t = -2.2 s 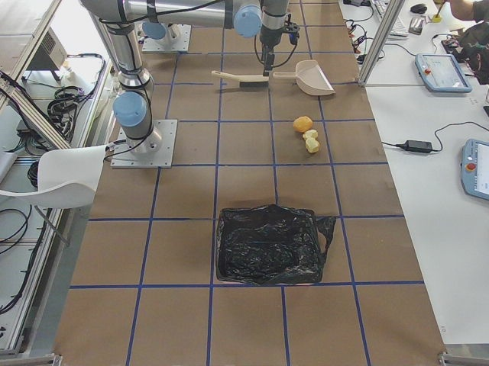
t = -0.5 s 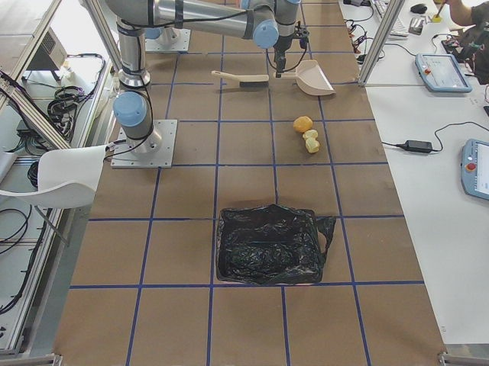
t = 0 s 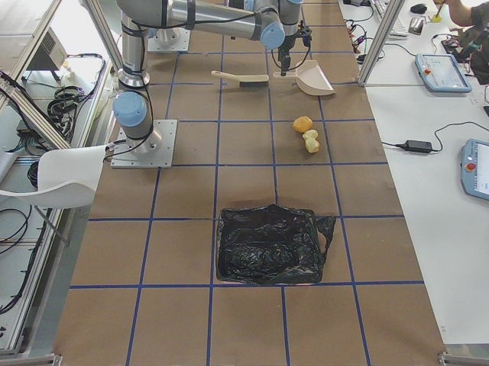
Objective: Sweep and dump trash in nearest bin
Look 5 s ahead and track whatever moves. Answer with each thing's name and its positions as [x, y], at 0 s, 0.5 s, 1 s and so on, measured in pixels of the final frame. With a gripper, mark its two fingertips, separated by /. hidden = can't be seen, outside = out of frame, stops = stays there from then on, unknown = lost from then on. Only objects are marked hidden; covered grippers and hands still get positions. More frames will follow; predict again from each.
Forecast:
beige hand brush with black bristles: [245, 79] [245, 79] [245, 79] [245, 79] [245, 80] [244, 76] [248, 58] [260, 42] [272, 26] [282, 22] [287, 37]
beige dustpan: [311, 78] [311, 78] [311, 78] [311, 78] [311, 78] [314, 78] [322, 78] [316, 97] [310, 115] [305, 132] [304, 147]
robot's left gripper: [235, 35]/[233, 47] [232, 64]/[231, 76] [227, 72]/[225, 84] [225, 75]/[223, 84] [225, 77]/[224, 80] [224, 73]/[223, 76] [226, 56]/[226, 58] [244, 32]/[244, 34] [253, 19]/[253, 21] stops
robot's right gripper: [281, 62]/[283, 76] [286, 62]/[289, 77] [285, 65]/[288, 79] [283, 69]/[286, 82] [282, 72]/[283, 82] [284, 75]/[285, 79] [292, 73]/[292, 78] [285, 71]/[286, 76] [275, 96]/[278, 103] [265, 141]/[269, 148] [265, 167]/[271, 173]

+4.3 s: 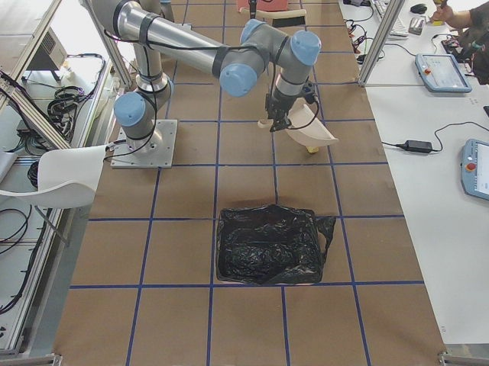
beige hand brush with black bristles: [280, 16] [285, 32] [290, 47] [296, 63] [294, 72] [292, 84] [291, 97] [291, 105] [291, 112] [291, 119] [292, 126]
beige dustpan: [306, 127] [304, 141] [303, 156] [301, 171] [305, 174] [304, 172] [301, 169] [301, 168] [300, 167] stops
yellow-orange bread piece: hidden hidden hidden hidden [310, 135] [310, 135] [310, 135] [310, 135] [311, 136] [317, 142] [323, 146]
robot's left gripper: [254, 17]/[254, 20] [256, 15]/[256, 17] [260, 28]/[260, 31] [271, 58]/[271, 62] [269, 75]/[271, 79] [269, 90]/[270, 94] [267, 100]/[268, 103] [267, 107]/[268, 111] [267, 112]/[268, 115] [268, 115]/[267, 119] [269, 119]/[268, 122]
robot's right gripper: [269, 125]/[272, 132] [264, 161]/[269, 167] [269, 178]/[276, 184] [276, 192]/[283, 197] [281, 198]/[288, 202] [282, 195]/[288, 199] [278, 190]/[285, 194] [277, 189]/[284, 193] [278, 187]/[284, 191] stops

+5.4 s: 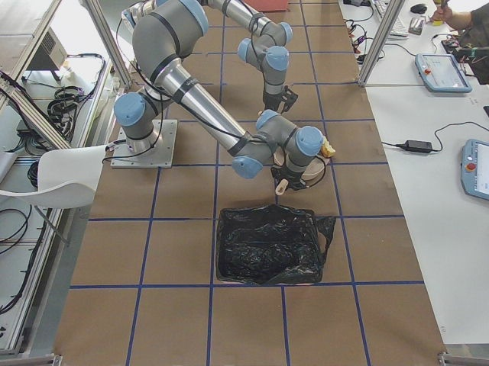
beige hand brush with black bristles: [293, 133] [303, 128] [314, 123] [325, 119] [330, 119] [323, 128] [316, 137] [305, 138] [294, 139] [289, 117] [283, 92]
beige dustpan: [301, 164] [301, 164] [302, 164] [302, 164] [303, 165] [305, 167] [307, 169] [307, 169] [307, 169] [310, 166] [314, 163]
robot's left gripper: [272, 121]/[270, 124] [267, 120]/[264, 123] [280, 109]/[279, 112] [302, 109]/[300, 112] [309, 108]/[306, 111] [304, 114]/[302, 116] [291, 123]/[288, 125] [279, 129]/[276, 131] [273, 130]/[270, 132] [273, 117]/[270, 119] [270, 83]/[267, 85]
robot's right gripper: [279, 185]/[286, 189] [279, 184]/[286, 188] [279, 185]/[286, 189] [280, 186]/[286, 190] [282, 187]/[289, 191] [284, 189]/[291, 194] [286, 191]/[293, 195] [285, 191]/[292, 195] [286, 190]/[293, 194] [287, 190]/[294, 194] [290, 185]/[297, 190]

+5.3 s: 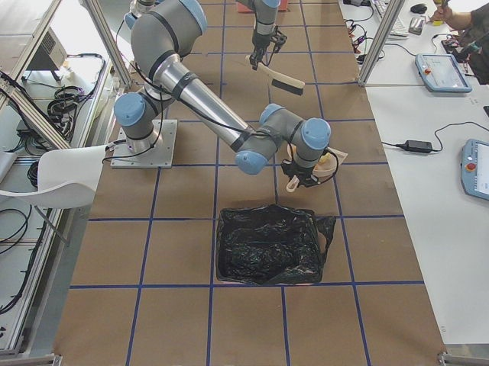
beige hand brush with black bristles: [280, 79] [266, 76] [251, 74] [245, 73] [246, 74] stops
beige dustpan: [316, 162] [300, 164] [285, 166] [263, 179] [236, 201] [224, 216] [220, 228] [216, 232] [214, 238] [215, 246] [216, 254]
orange potato-like lump: hidden hidden [260, 168] [246, 179] [221, 198] [210, 211] [205, 221] [203, 225] [204, 230] [210, 236] [215, 242]
yellow-orange bread piece: hidden hidden [265, 154] [253, 164] [232, 183] [222, 196] [218, 206] [215, 211] [214, 216] [218, 222] [222, 228]
pale yellow chunk: [322, 157] [307, 161] [291, 166] [270, 181] [245, 205] [234, 220] [229, 231] [225, 236] [225, 240] [229, 246] [233, 251]
robot's left gripper: [258, 67]/[256, 69] [229, 60]/[228, 62] [222, 66]/[221, 69] [224, 68]/[224, 71] [225, 70]/[224, 73] [224, 72]/[224, 75] [225, 69]/[224, 77] [225, 67]/[224, 78] [239, 55]/[238, 67] [257, 18]/[256, 29] outside/[262, 2]
robot's right gripper: [291, 181]/[298, 186] [286, 170]/[293, 175] [248, 172]/[253, 180] [199, 197]/[201, 207] [176, 206]/[177, 217] [167, 210]/[166, 221] [164, 222]/[163, 233] [159, 225]/[159, 236] [157, 230]/[157, 242] [157, 244]/[157, 256] [157, 252]/[157, 264]

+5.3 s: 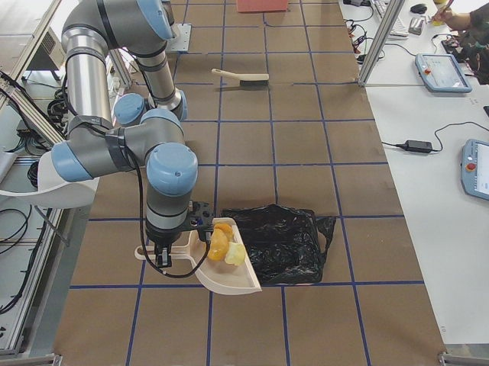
beige dustpan: [216, 258] [217, 261] [218, 264] [222, 265] [230, 262] [236, 260] [241, 261] [249, 260] [260, 258] [269, 251] [277, 240]
orange potato-like lump: [218, 245] [217, 247] [216, 250] [217, 250] [224, 246] [229, 244] [232, 245] [246, 242] [271, 234] hidden hidden
yellow-orange bread piece: [225, 231] [223, 234] [221, 237] [220, 237] [225, 233] [228, 231] [230, 232] [237, 231] [250, 229] hidden hidden
pale yellow chunk: [235, 254] [236, 255] [236, 256] [238, 256] [246, 252] [251, 250] [254, 250] [260, 248] [266, 243] [262, 244] [251, 249]
robot's right gripper: [159, 254]/[159, 265] [162, 254]/[163, 266] [161, 264]/[164, 276] [164, 269]/[168, 280] [177, 266]/[182, 277] [182, 270]/[188, 281] [185, 274]/[192, 285] [199, 265]/[208, 274] [207, 267]/[217, 276] [214, 265]/[223, 274] [224, 250]/[231, 259]

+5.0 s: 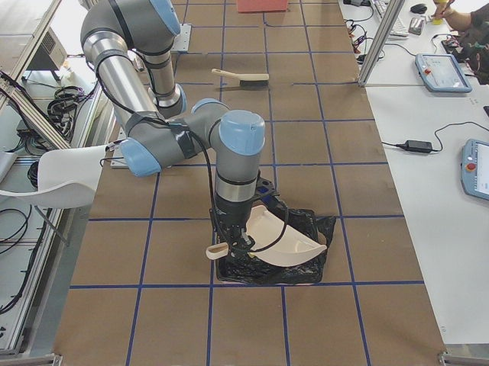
beige dustpan: [277, 241] [286, 207] [296, 173] [302, 148] [307, 119] [311, 90] [313, 78] stops
robot's right gripper: [224, 251]/[231, 260] [229, 217]/[233, 227] [246, 175]/[248, 185] [258, 147]/[259, 155] [274, 115]/[275, 122] [278, 82]/[279, 88] [282, 71]/[283, 76] [284, 73]/[285, 78] [284, 74]/[284, 79] [286, 69]/[287, 79] [296, 56]/[297, 71]

